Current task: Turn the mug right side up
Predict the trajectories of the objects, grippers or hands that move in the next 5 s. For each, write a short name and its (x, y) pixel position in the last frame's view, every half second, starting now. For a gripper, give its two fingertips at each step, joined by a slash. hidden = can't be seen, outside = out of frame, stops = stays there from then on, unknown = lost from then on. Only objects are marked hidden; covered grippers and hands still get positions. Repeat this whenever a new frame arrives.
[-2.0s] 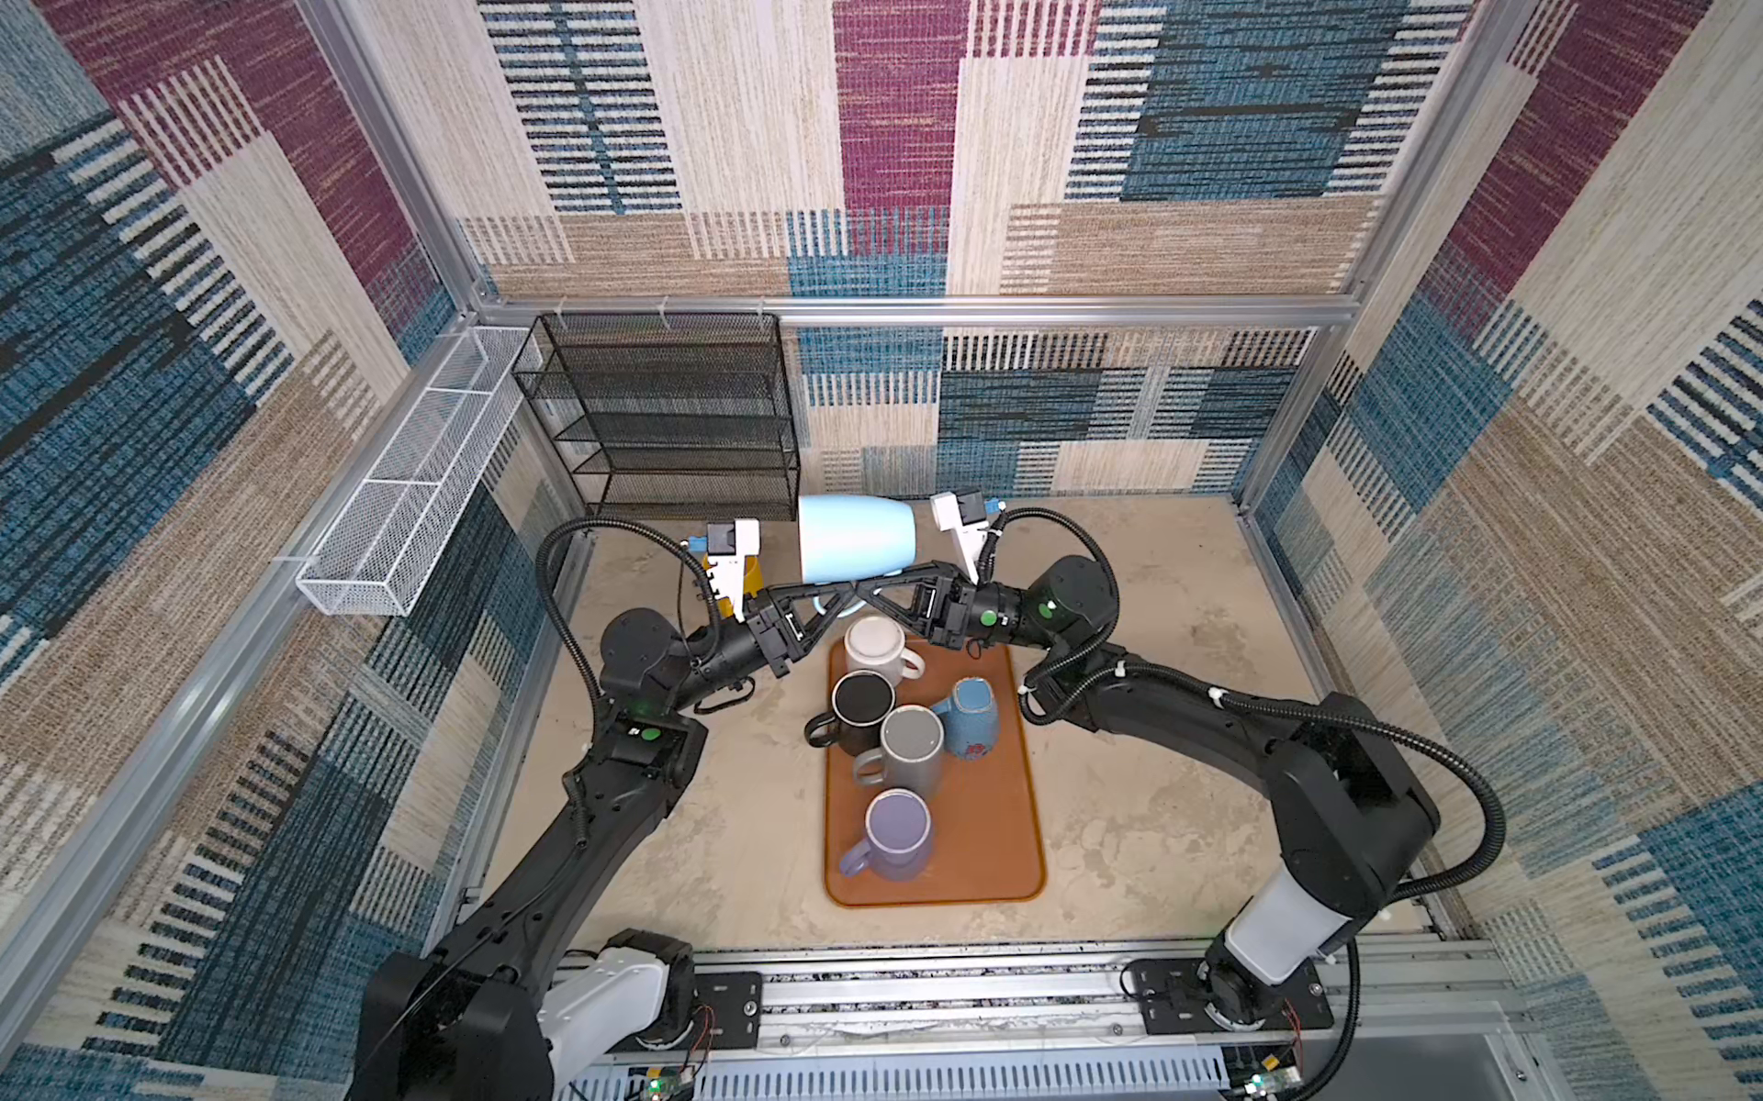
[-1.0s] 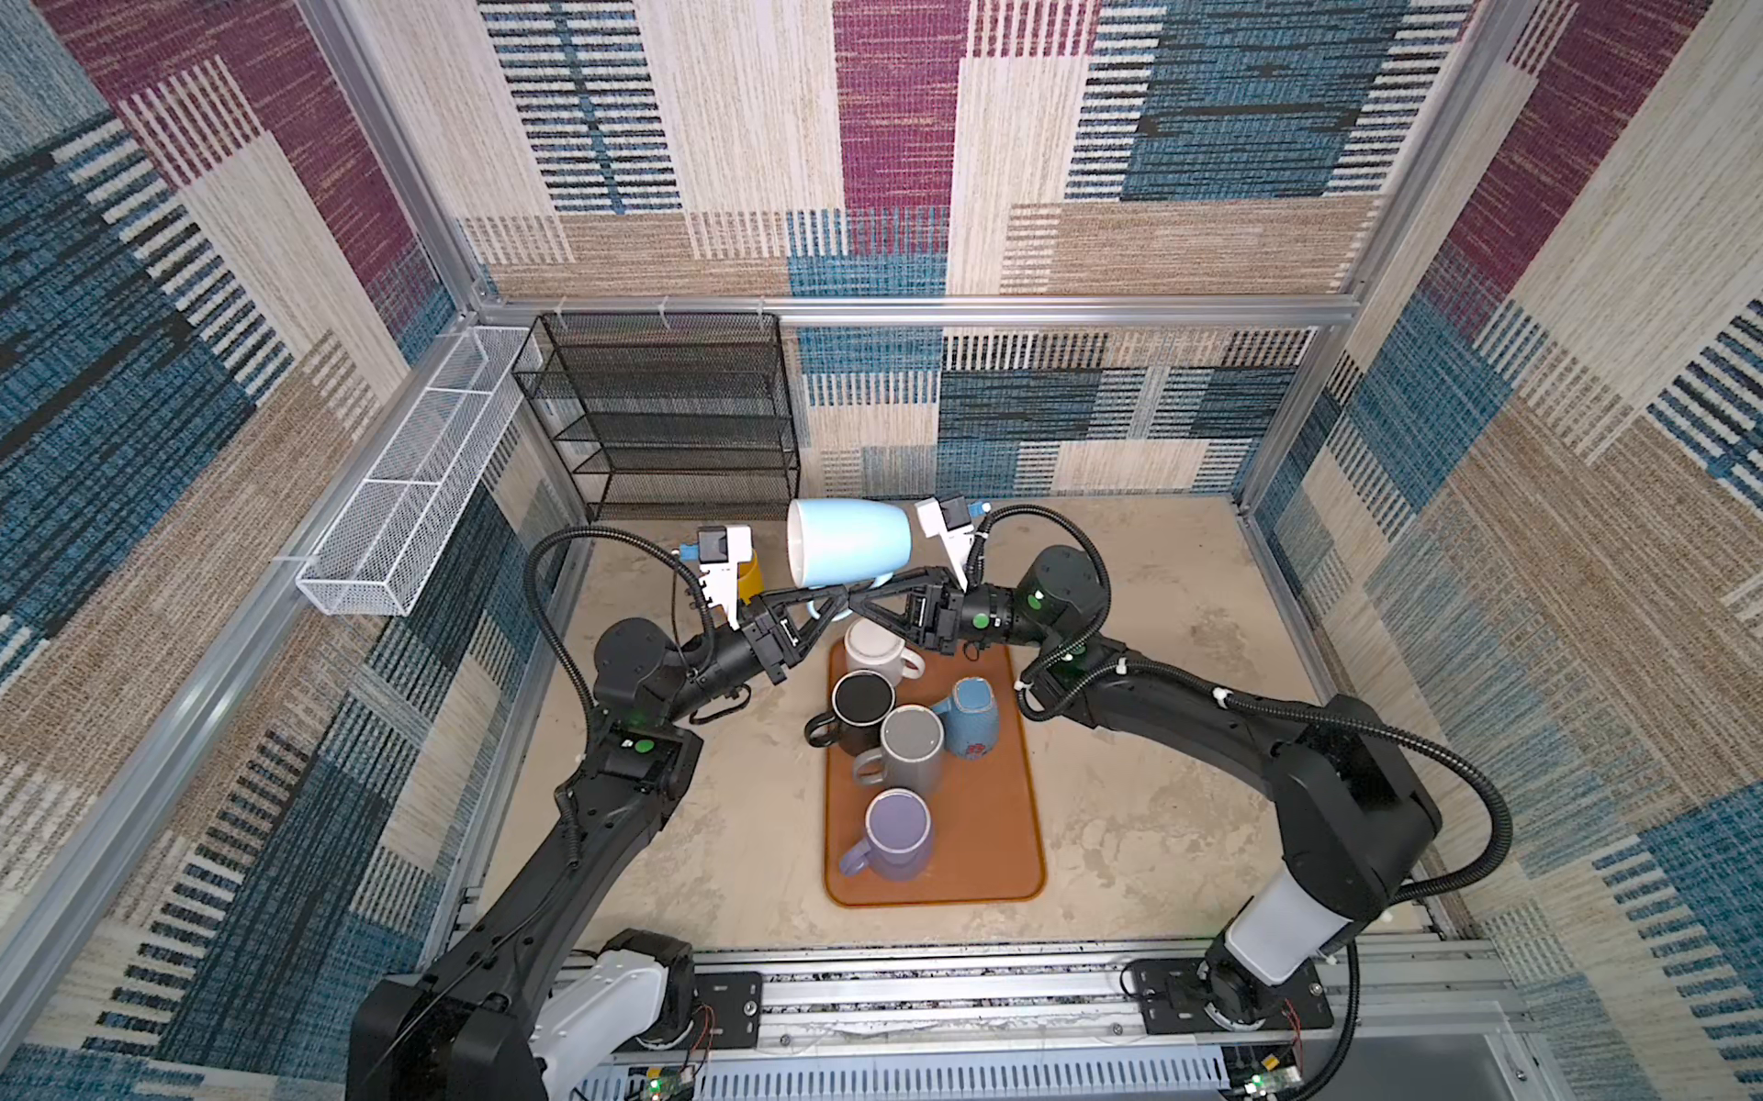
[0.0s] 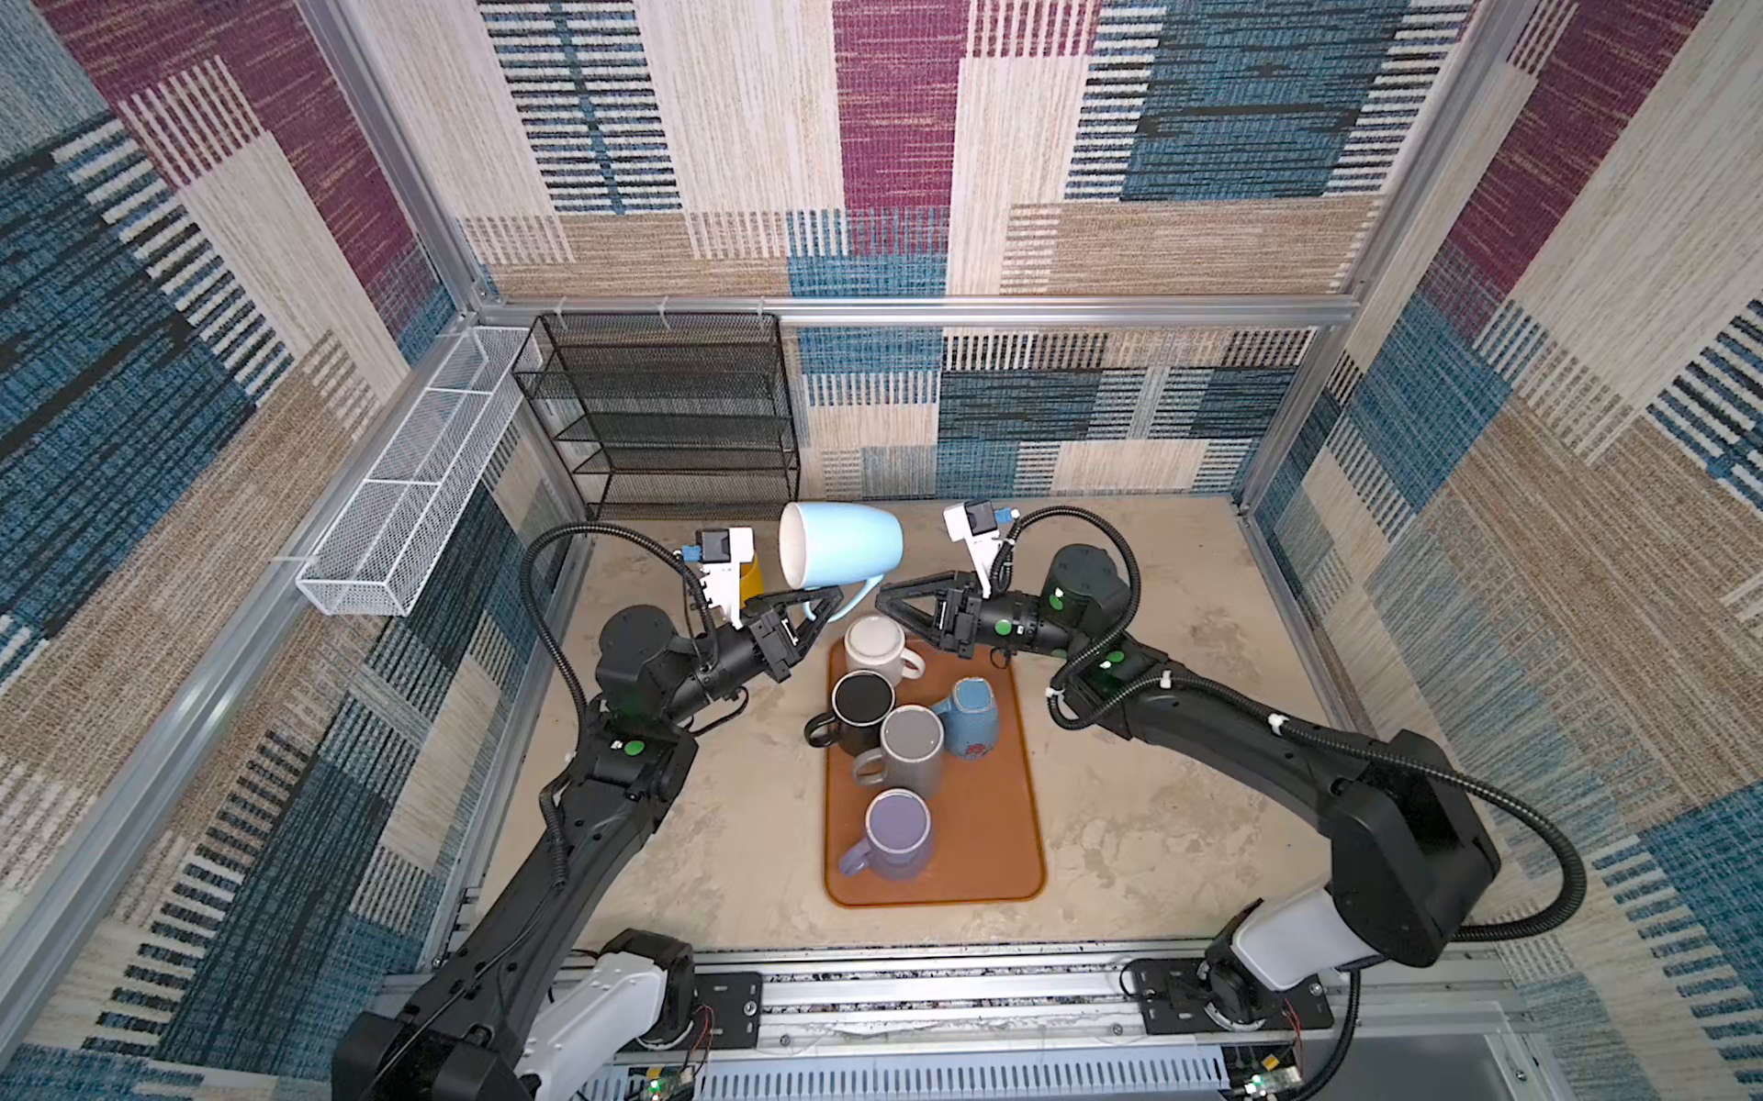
light blue mug: (840, 550) (822, 560) (804, 559) hidden hidden hidden (791, 573) stops
robot's left gripper: (835, 590)/(838, 591) (820, 595)/(825, 594) (799, 597)/(804, 596) (804, 590)/(810, 590) (793, 587)/(798, 587) (794, 590)/(799, 590) (789, 596)/(795, 596) (788, 596)/(792, 596) (787, 596)/(792, 596) (777, 598)/(799, 599) (772, 593)/(803, 594)
robot's right gripper: (877, 601)/(881, 594) (928, 597)/(935, 592) (945, 612)/(953, 608) (963, 621)/(970, 617) (971, 625)/(978, 622) stops

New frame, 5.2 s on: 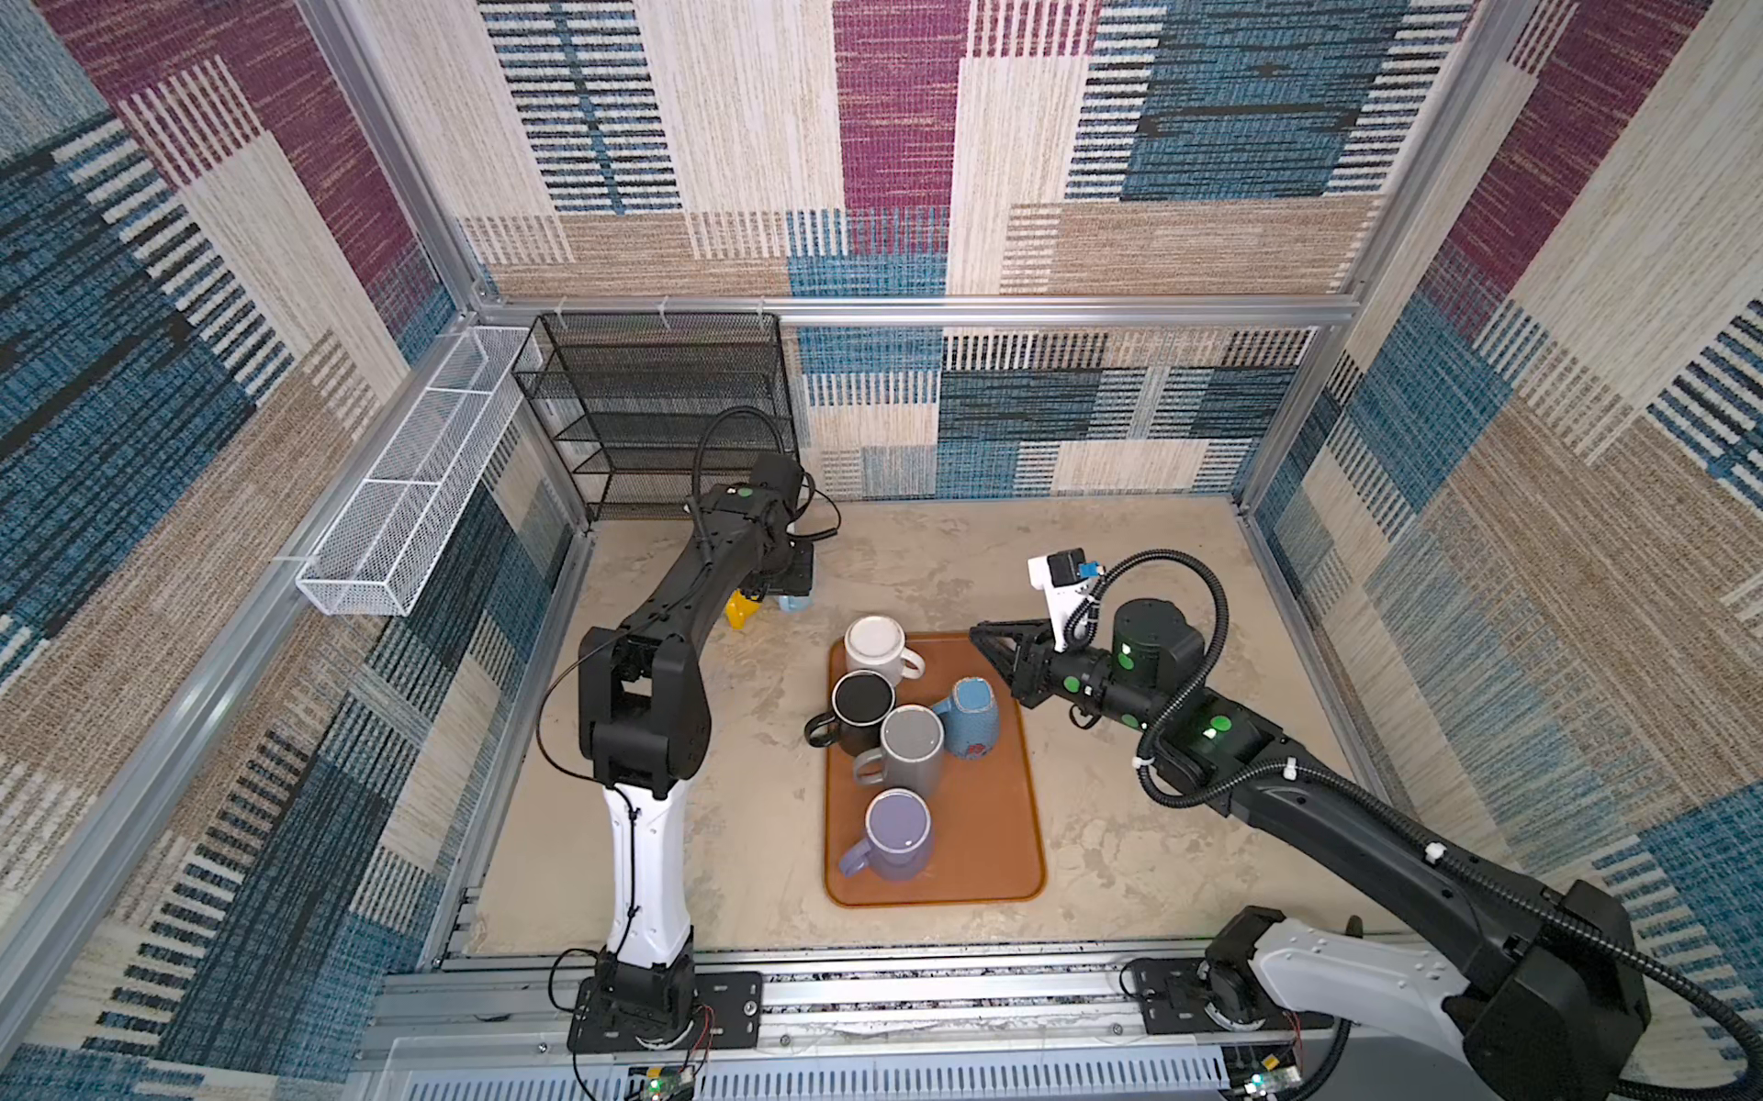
robot's left gripper: (769, 588)/(800, 588) (757, 597)/(792, 597) (759, 627)/(794, 628) (753, 656)/(789, 654) stops
robot's right gripper: (970, 634)/(978, 630) (966, 641)/(974, 638) (962, 656)/(972, 654) (961, 687)/(989, 682) (949, 696)/(986, 689) (947, 702)/(986, 692) (957, 705)/(995, 690) (966, 683)/(1010, 659) (950, 679)/(1003, 648) (951, 699)/(1002, 663) (967, 719)/(1019, 681)

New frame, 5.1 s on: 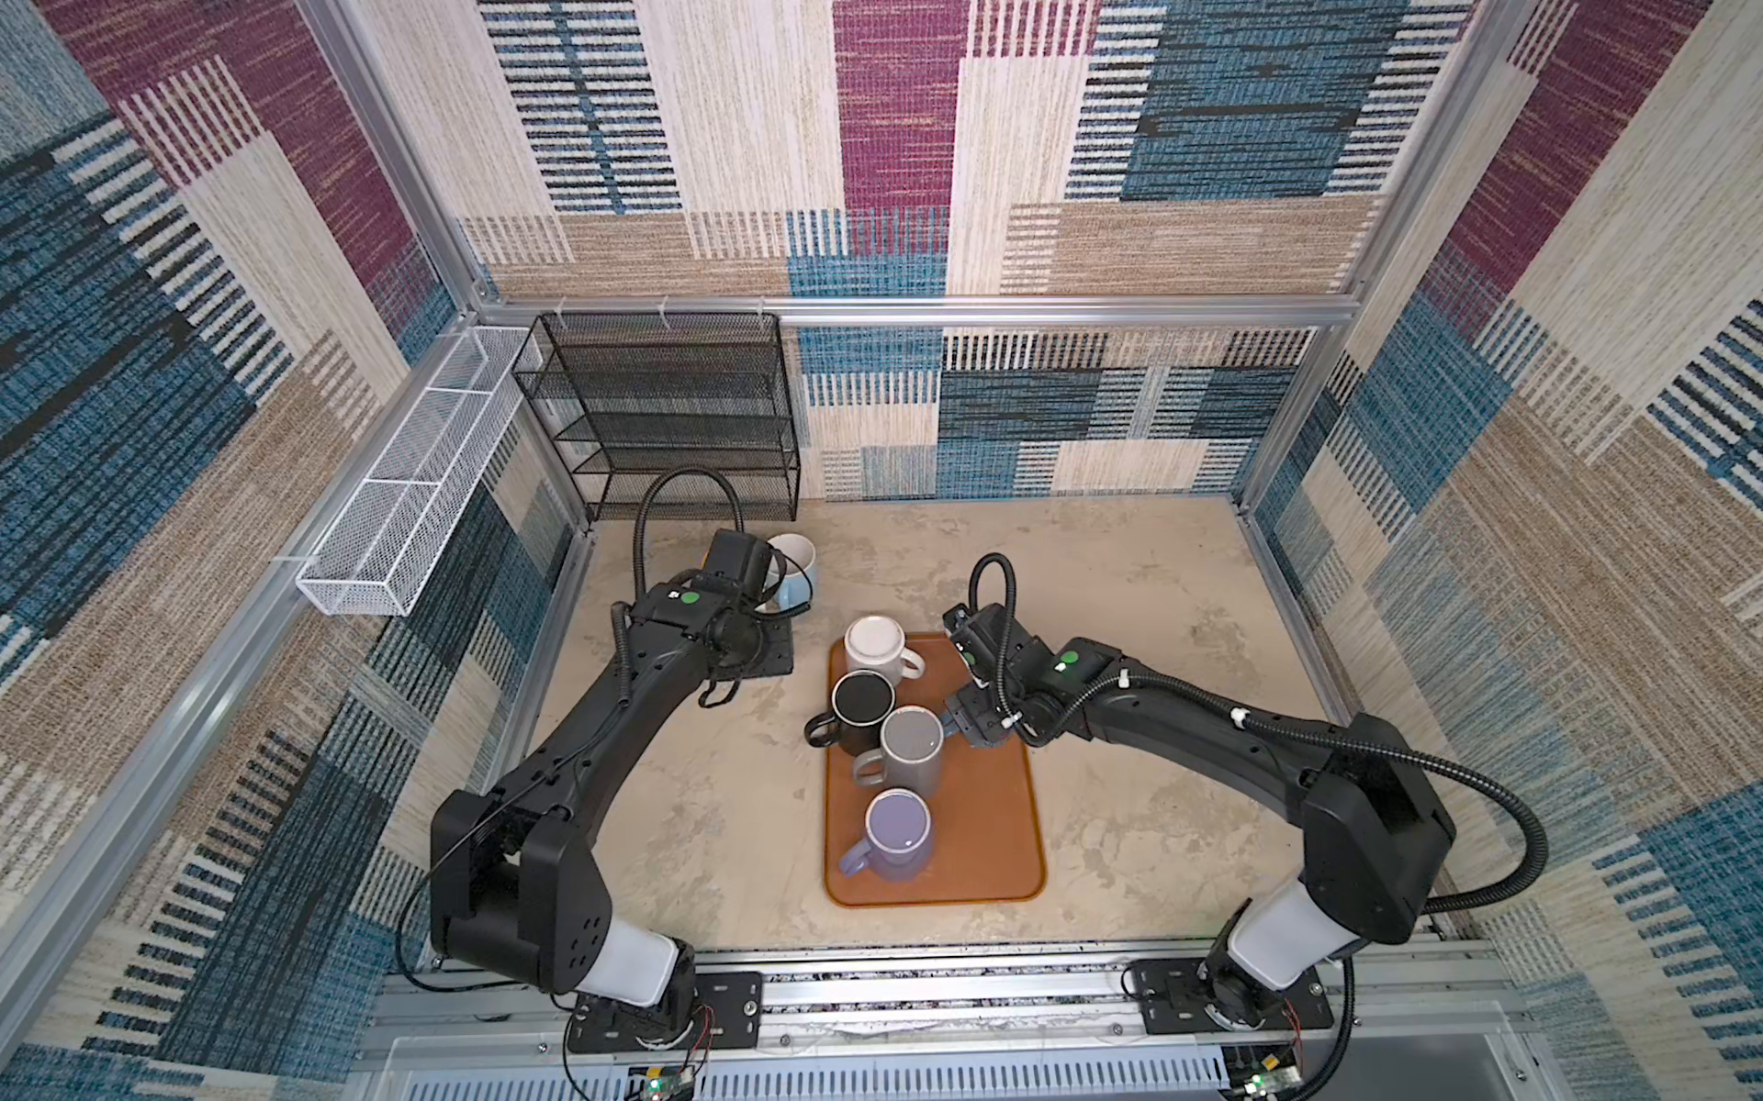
gray mug: (906, 749) (906, 749) (904, 751) (904, 751) (904, 751) (904, 751) (904, 751) (896, 755) (859, 770) stops
robot's right gripper: (962, 711)/(1016, 675) (937, 691)/(991, 660) (962, 709)/(1016, 675) (976, 735)/(1029, 698) (999, 758)/(1037, 732) (1001, 755)/(1022, 739) (1002, 747)/(1017, 737) (1005, 738)/(1012, 734) (1010, 728)/(1011, 727) (1014, 713)/(1018, 710) (1008, 693)/(1013, 692)

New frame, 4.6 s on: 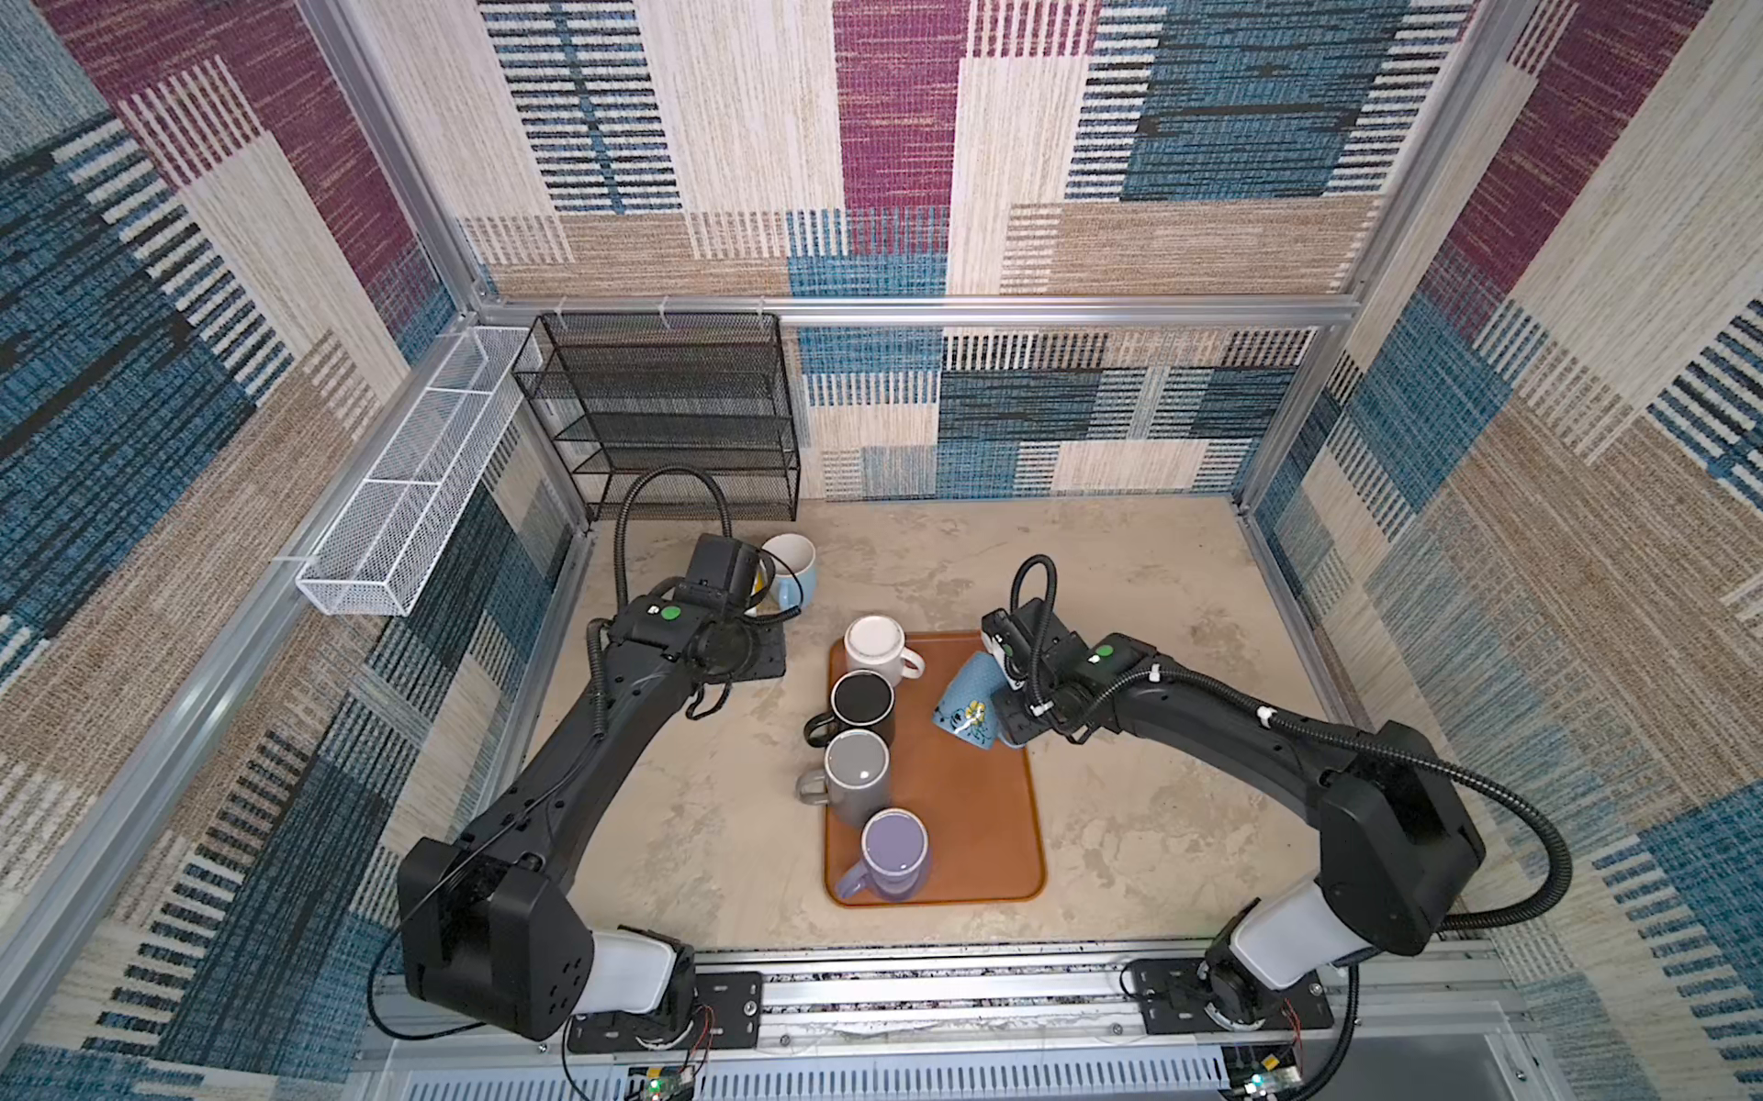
blue floral mug: (972, 699) (970, 672) (960, 623) (950, 588) (948, 574) (955, 564) (949, 559) (939, 559) (928, 550) (909, 539) (889, 532)
robot's left gripper: (746, 657)/(780, 653) (748, 647)/(782, 642) (790, 637)/(821, 634) (856, 624)/(883, 626) (900, 628)/(926, 636) (919, 612)/(944, 623) (927, 599)/(949, 610) (932, 599)/(941, 604) (926, 594)/(930, 596) (908, 582)/(913, 584) (893, 578)/(898, 579)
robot's right gripper: (1014, 710)/(1019, 707) (1005, 686)/(1009, 685) (982, 643)/(986, 643) (952, 605)/(955, 606) (944, 598)/(946, 600) (947, 590)/(949, 592) (936, 592)/(938, 594) (926, 594)/(927, 596) (919, 592)/(924, 597) (932, 596)/(941, 602) (991, 593)/(1003, 596)

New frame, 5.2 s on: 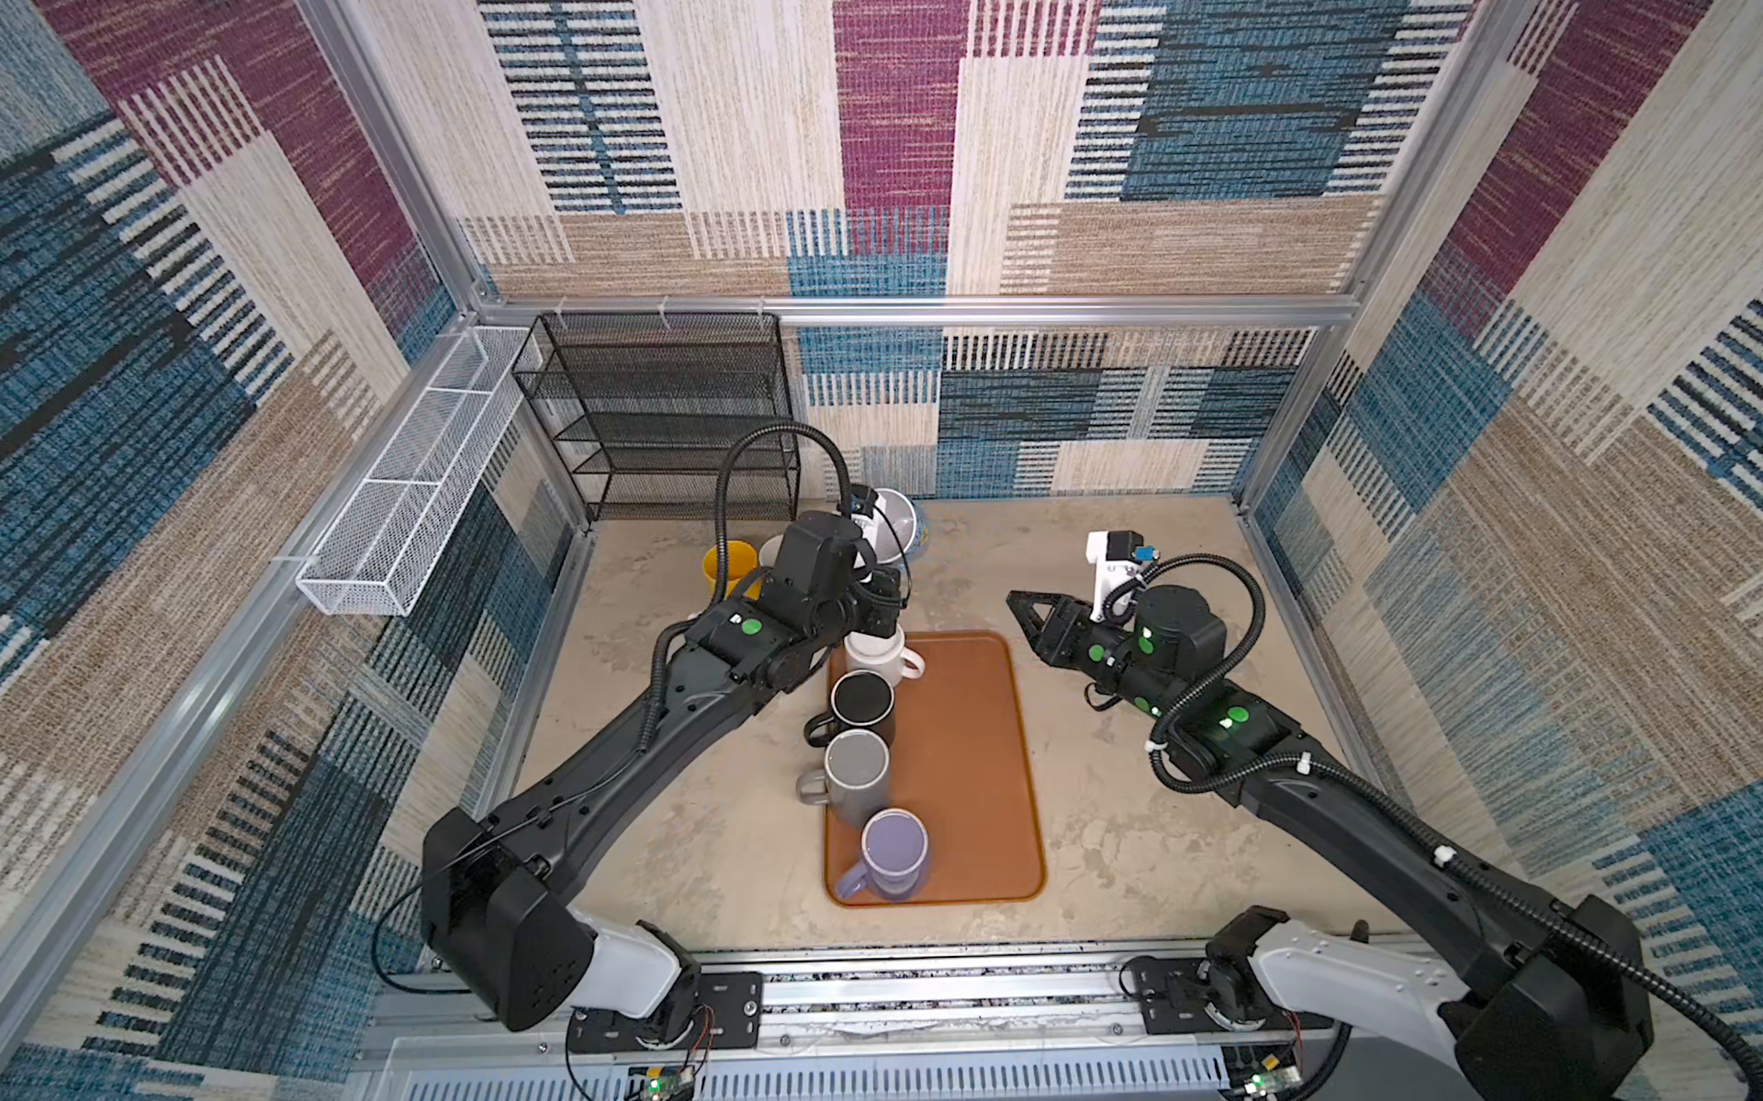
blue floral mug: (881, 528) (871, 540) (860, 552) (851, 562) stops
robot's left gripper: (887, 576)/(893, 577) (871, 574)/(877, 575) (852, 585)/(857, 586) (848, 597)/(853, 597) (851, 598)/(855, 598) (848, 598)/(853, 599) (845, 597)/(850, 597) (832, 595)/(858, 596) (827, 582)/(856, 582) (809, 598)/(839, 598) (776, 642)/(808, 639)
robot's right gripper: (1009, 597)/(1021, 600) (1026, 606)/(1037, 609) (1037, 614)/(1048, 616) (1035, 616)/(1046, 619) (1033, 618)/(1044, 620) (1032, 618)/(1044, 621) (1030, 619)/(1042, 622) (1030, 619)/(1042, 622) (1022, 619)/(1039, 623) (969, 651)/(992, 648) (929, 670)/(950, 660)

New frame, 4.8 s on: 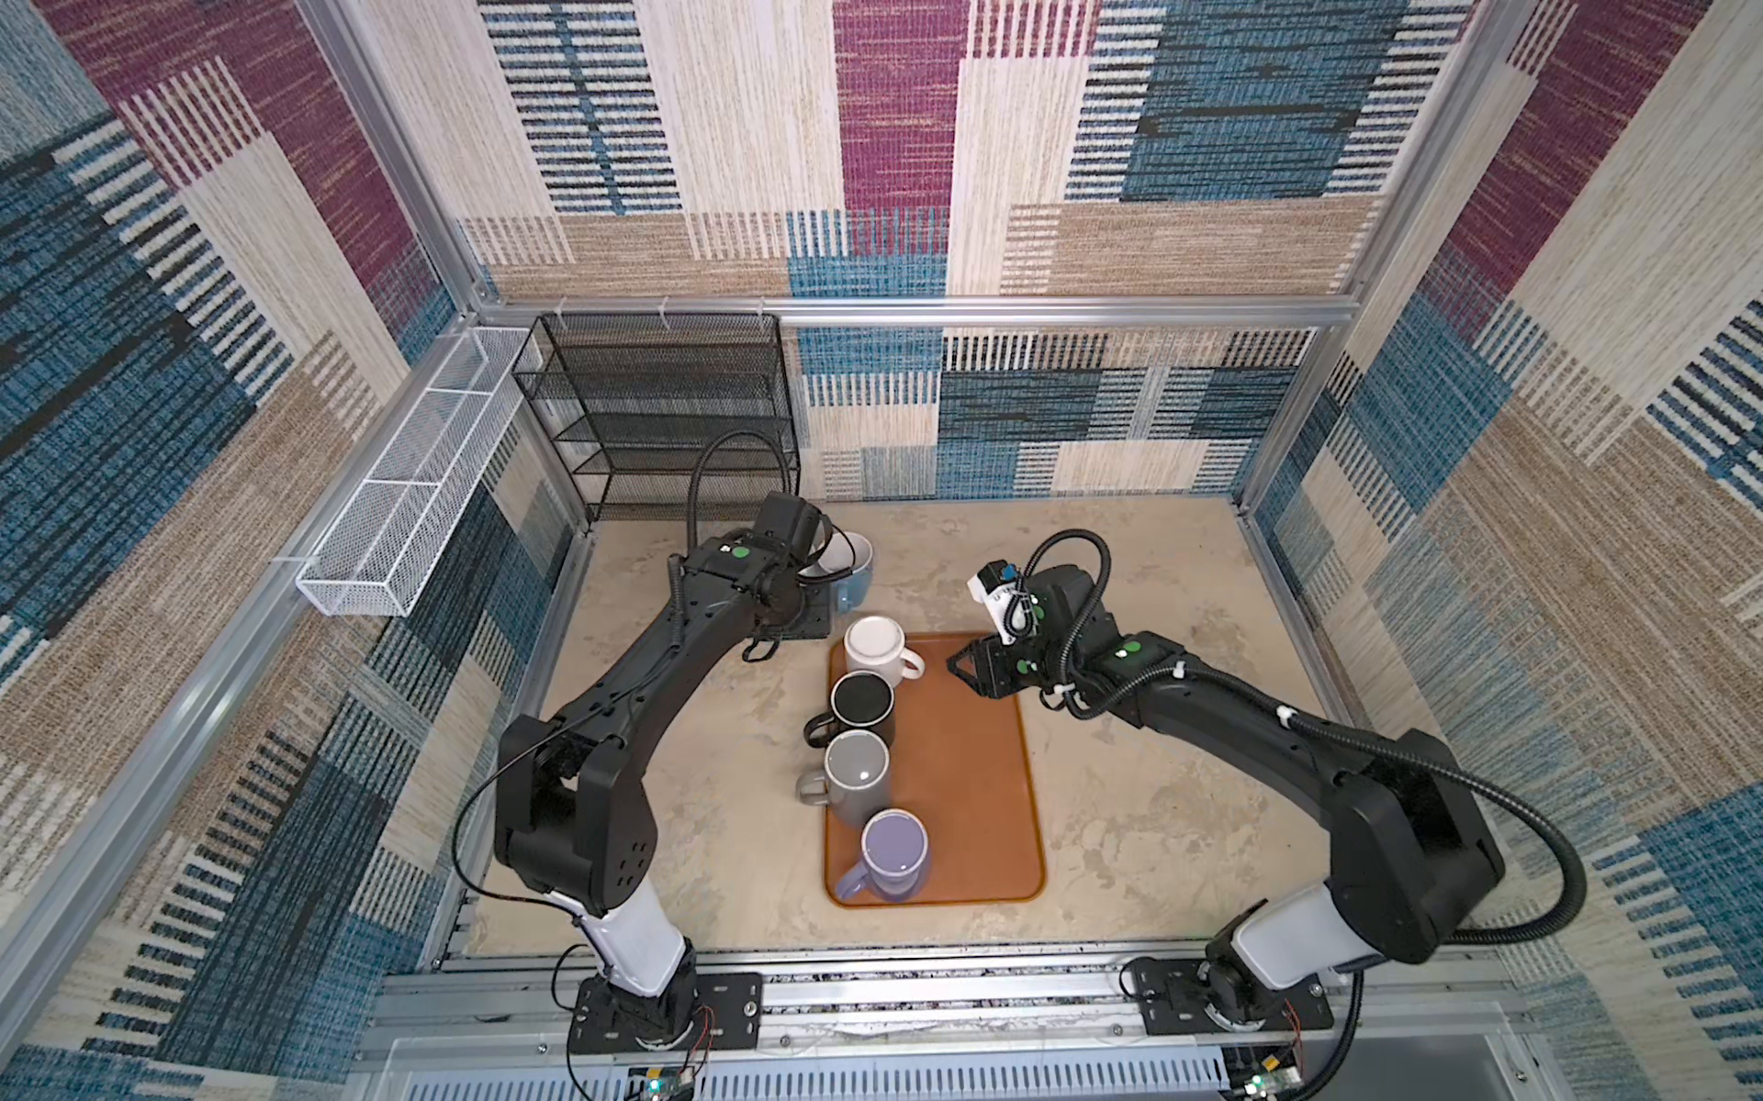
white mug: (879, 650) (879, 650) (879, 650) (879, 650) (874, 650) (881, 652) (901, 663) (917, 672) stops
robot's right gripper: (947, 665)/(968, 658) (920, 672)/(941, 659) (913, 666)/(933, 651) (905, 663)/(923, 646) (897, 676)/(908, 664) (907, 683)/(915, 675) (934, 703)/(944, 694) stops

